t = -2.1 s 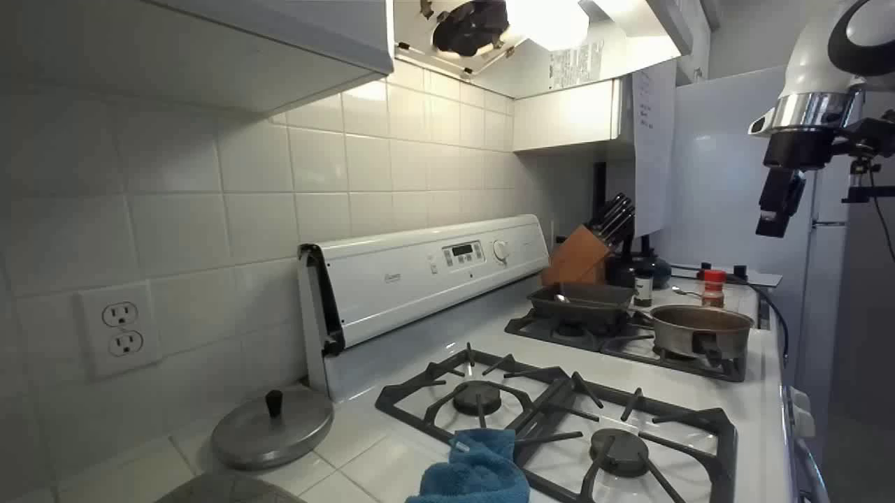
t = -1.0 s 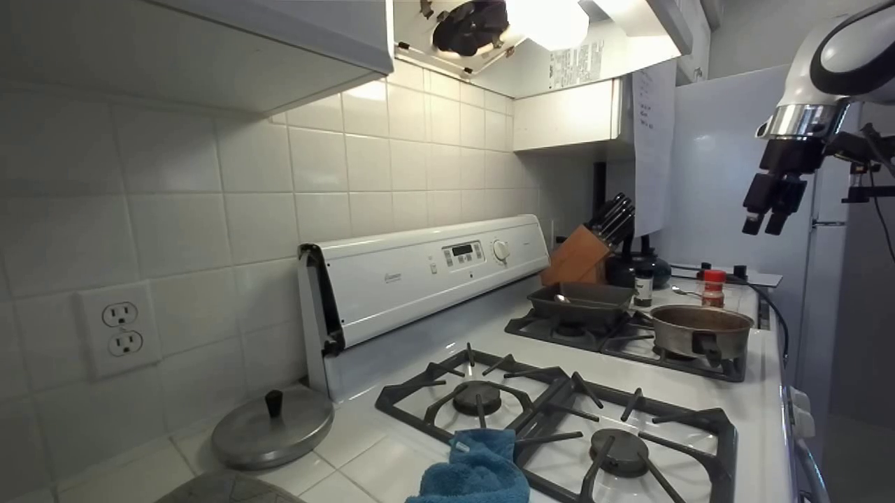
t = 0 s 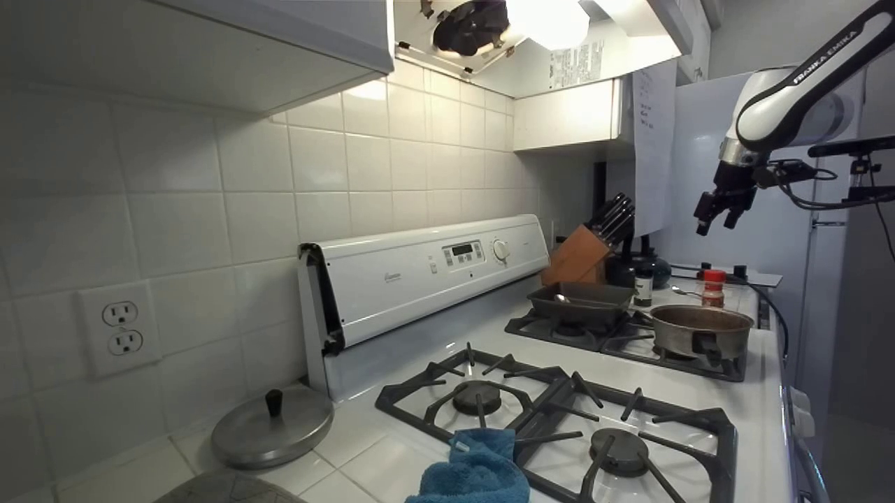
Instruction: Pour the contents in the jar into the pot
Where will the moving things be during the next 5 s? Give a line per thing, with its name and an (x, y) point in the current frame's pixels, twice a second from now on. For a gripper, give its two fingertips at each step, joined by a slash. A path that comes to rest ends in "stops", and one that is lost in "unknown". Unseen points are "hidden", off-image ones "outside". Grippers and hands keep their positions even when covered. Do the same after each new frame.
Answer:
spice jar with white label: (643, 286) (643, 286) (643, 286) (643, 286) (643, 286) (643, 286) (643, 286) (643, 286) (642, 286) (639, 281) (632, 270)
gripper: (727, 228)/(702, 234) (703, 230)/(677, 237) (700, 232)/(674, 238) (682, 244)/(659, 249) (672, 257)/(653, 265) (667, 263)/(648, 272) (657, 268)/(639, 276) (653, 272)/(635, 279) (643, 279)/(634, 282) (642, 277)/(634, 280) (632, 259)/(628, 264)

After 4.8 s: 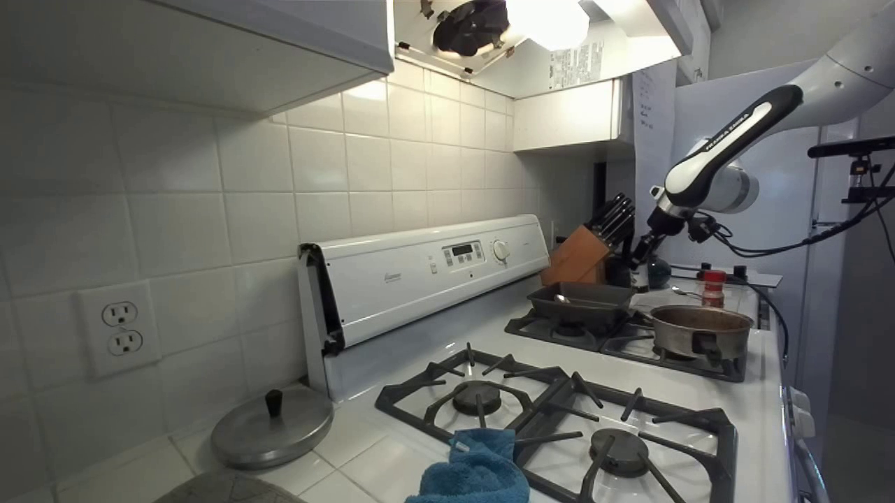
spice jar with white label: (638, 272) (625, 267) (628, 266) (633, 266) (633, 265) (633, 264) (636, 265) (642, 268) (647, 269) (655, 262) (655, 254)
gripper: (639, 265)/(633, 270) (621, 257)/(620, 264) (617, 258)/(622, 266) (624, 258)/(635, 268) (622, 259)/(640, 268) (622, 259)/(641, 268) (622, 261)/(641, 269) (628, 269)/(651, 274) (634, 275)/(659, 275) (647, 269)/(670, 262) (649, 264)/(671, 254)

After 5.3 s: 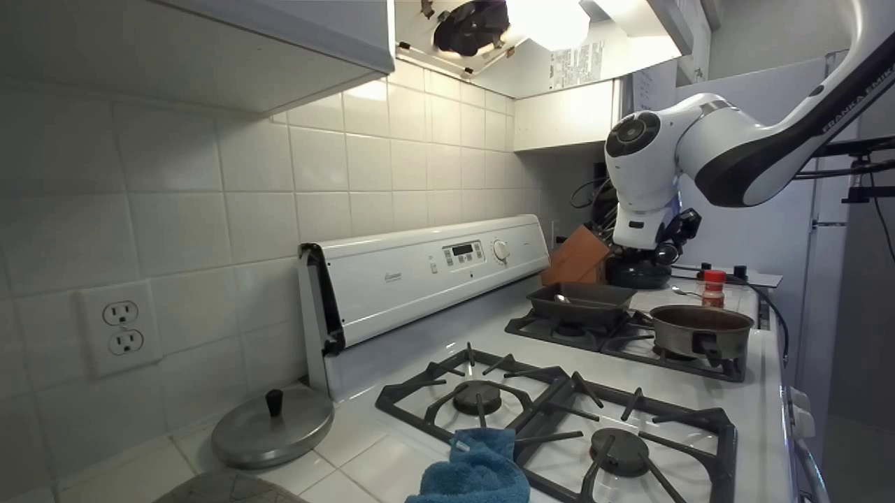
spice jar with white label: (654, 250) (654, 249) (654, 248) (653, 247) (664, 247) (672, 247) (675, 253) (674, 255) (678, 262) (688, 268) (697, 263)
gripper: (652, 261)/(674, 251) (646, 256)/(669, 247) (648, 255)/(672, 246) (648, 256)/(672, 247) (655, 258)/(680, 248) (667, 252)/(693, 245) (666, 258)/(693, 254) (666, 258)/(693, 255) (663, 274)/(691, 270) (675, 265)/(703, 262) (686, 269)/(715, 266)

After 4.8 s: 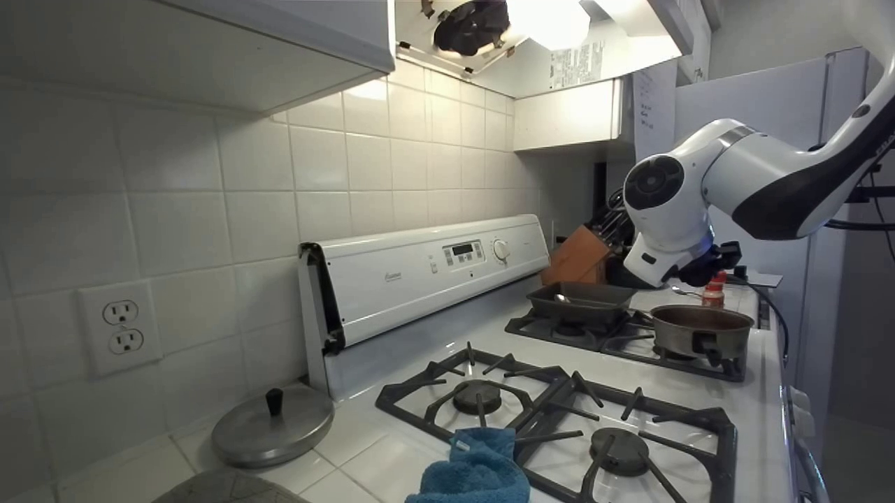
spice jar with white label: (695, 271) (701, 253) (704, 258) (696, 255) (694, 249) (685, 243) (667, 242) (658, 243) stops
gripper: (682, 276)/(710, 273) (688, 255)/(717, 253) (692, 263)/(721, 261) (682, 260)/(711, 261) (680, 254)/(707, 259) (671, 247)/(695, 257) (653, 241)/(673, 255) (643, 238)/(660, 254) (644, 238)/(660, 254) (648, 238)/(658, 254) (651, 233)/(653, 247)

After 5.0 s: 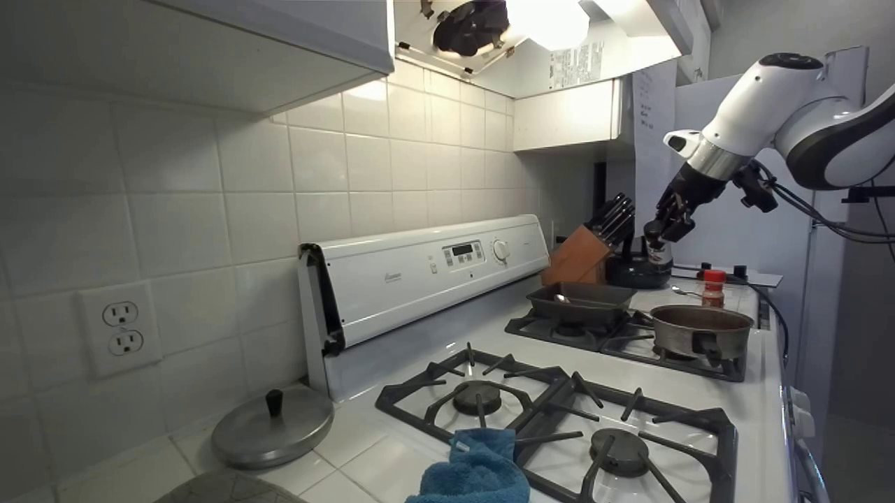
spice jar with white label: (657, 245) (667, 249) (677, 251) (680, 252) (694, 253) (693, 258) (692, 264) (690, 270) (686, 274) (685, 275) (678, 273)
gripper: (651, 233)/(653, 247) (664, 239)/(660, 249) (675, 241)/(670, 250) (677, 242)/(671, 251) (693, 242)/(684, 249) (681, 255)/(670, 259) (692, 255)/(679, 258) (695, 260)/(681, 262) (690, 263)/(676, 266) stops

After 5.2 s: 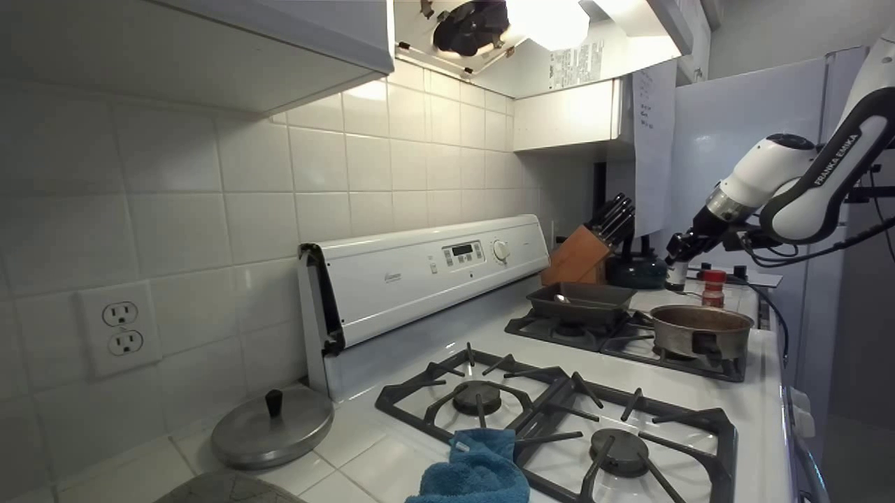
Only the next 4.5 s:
spice jar with white label: (675, 272) (669, 271) (666, 275) (663, 278) stops
gripper: (682, 262)/(668, 264) (675, 263)/(661, 264) (669, 266)/(655, 267) (669, 272)/(654, 272) (666, 276)/(652, 276) (668, 275)/(653, 276) (667, 278)/(651, 279) (674, 272)/(646, 275) (672, 269)/(644, 273) (670, 266)/(642, 268)

